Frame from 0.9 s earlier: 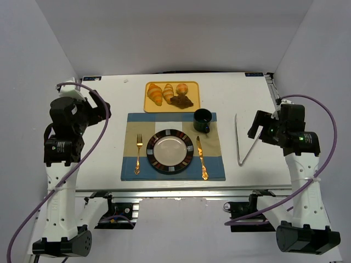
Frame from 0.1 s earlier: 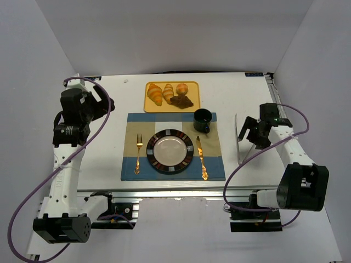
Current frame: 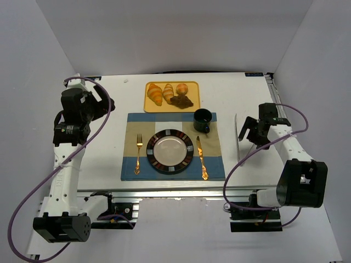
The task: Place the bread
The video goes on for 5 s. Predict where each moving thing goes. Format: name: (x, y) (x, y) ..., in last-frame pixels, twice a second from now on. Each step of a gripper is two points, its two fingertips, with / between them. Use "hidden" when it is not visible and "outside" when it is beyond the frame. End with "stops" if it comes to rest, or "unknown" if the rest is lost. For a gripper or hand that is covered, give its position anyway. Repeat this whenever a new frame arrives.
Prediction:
metal tongs: (246, 139) (244, 139) (241, 138) (241, 137) (244, 139) (247, 106) (209, 89) (194, 95) (191, 100) (189, 103) (191, 103)
robot's left gripper: (94, 108)/(112, 100) (95, 109)/(113, 101) (94, 109)/(112, 101) (93, 109)/(112, 101) (93, 109)/(111, 102) (93, 108)/(111, 101) (97, 104)/(116, 99) (100, 103)/(119, 98) (103, 104)/(122, 99) stops
robot's right gripper: (241, 140)/(257, 147) (239, 143)/(254, 149) (234, 145)/(250, 149) (234, 145)/(250, 150) (238, 145)/(248, 148) (244, 111)/(254, 114) (207, 89)/(214, 89) (193, 103)/(200, 101) (195, 105)/(203, 101) (193, 108)/(201, 104) (196, 110)/(201, 107)

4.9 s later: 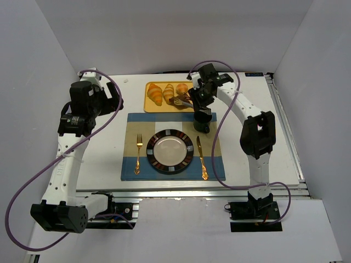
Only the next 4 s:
dark brown croissant: (180, 102) (179, 91) (170, 128) (168, 147) (167, 152) stops
metal tongs: (191, 105) (190, 97) (181, 133) (179, 154) (176, 156) (187, 136) (234, 136) (248, 146) (246, 150)
robot's left gripper: (103, 104)/(122, 100) (102, 107)/(122, 103) (97, 106)/(117, 102) (98, 108)/(118, 105) (99, 109)/(119, 106) (100, 110)/(119, 106) (103, 110)/(123, 107) stops
robot's right gripper: (195, 110)/(201, 107) (195, 100)/(202, 97) (184, 140)/(190, 136) (182, 162)/(189, 158) (179, 161)/(189, 156) (181, 144)/(191, 141) (246, 139)/(257, 144) (240, 155)/(252, 161) (238, 147)/(254, 156)

